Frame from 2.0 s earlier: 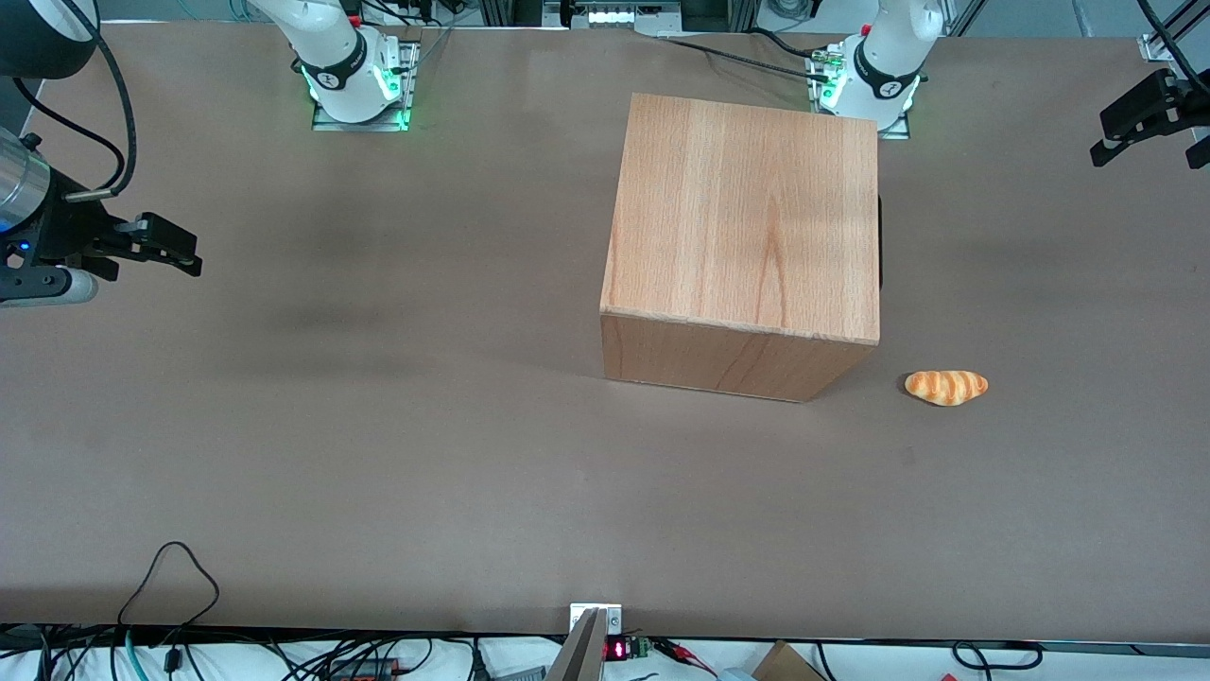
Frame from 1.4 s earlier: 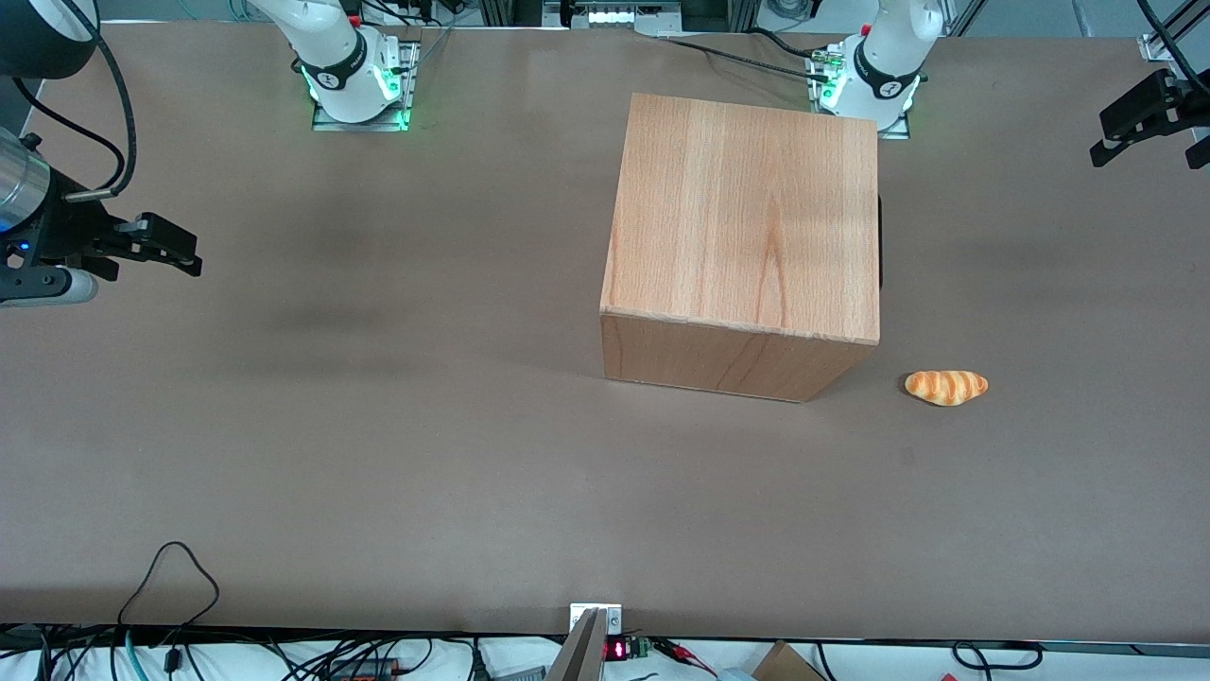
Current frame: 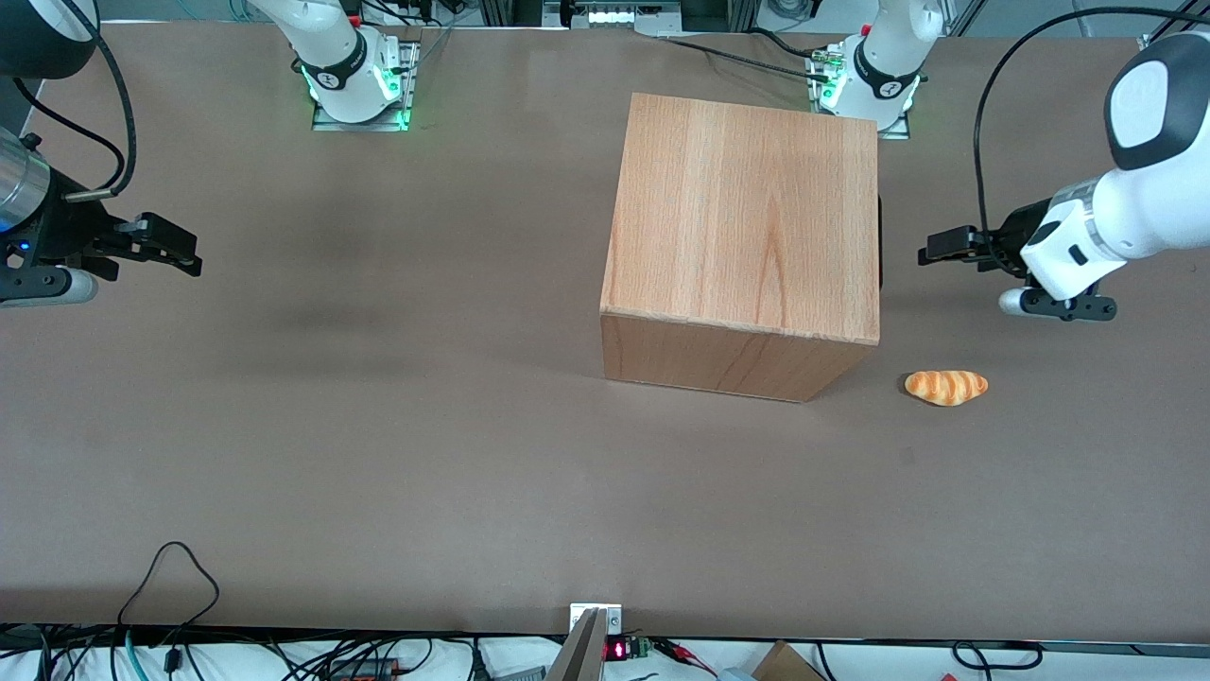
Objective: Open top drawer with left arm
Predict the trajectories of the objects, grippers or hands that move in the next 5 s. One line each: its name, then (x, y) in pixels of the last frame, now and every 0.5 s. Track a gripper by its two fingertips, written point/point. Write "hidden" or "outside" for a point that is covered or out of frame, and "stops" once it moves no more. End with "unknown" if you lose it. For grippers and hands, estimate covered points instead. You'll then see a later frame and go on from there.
wooden drawer with black handle: (768, 246) (768, 246) (768, 246) (768, 246) (768, 246) (769, 246) (771, 246) (785, 247) (804, 249) (825, 250) (849, 252)
gripper: (923, 258)/(978, 264) (903, 265)/(954, 270) (889, 262)/(939, 269) (875, 255)/(924, 265) (873, 256)/(921, 267) (870, 261)/(918, 272) (873, 262)/(921, 273) (891, 266)/(941, 275) (906, 268)/(957, 276) (926, 271)/(977, 276) (950, 273)/(1001, 276)

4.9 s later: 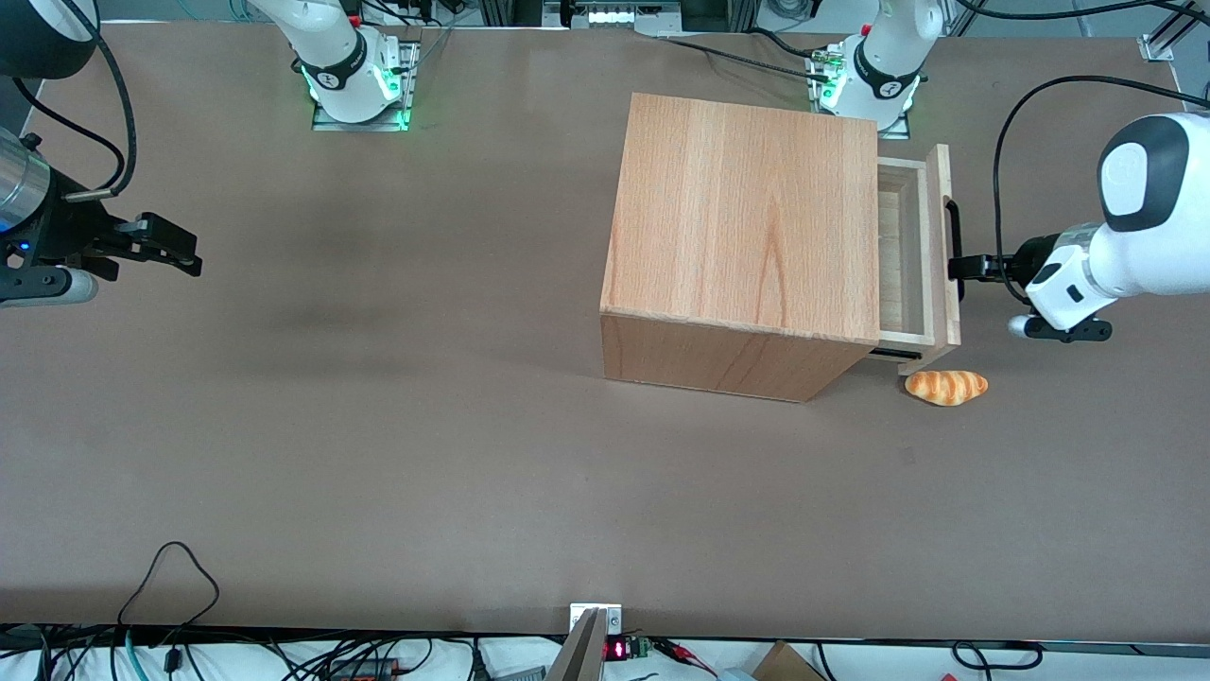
wooden drawer with black handle: (845, 252) (870, 255) (889, 255) (899, 257) stops
gripper: (946, 273)/(997, 276) (971, 275)/(1022, 275) (988, 275)/(1038, 272) (1001, 274)/(1050, 270) (1021, 275)/(1073, 271) (1061, 274)/(1117, 271) (1076, 270)/(1140, 271) (1044, 257)/(1113, 263) (1048, 221)/(1124, 230) (1070, 195)/(1158, 200) (1069, 199)/(1155, 202)

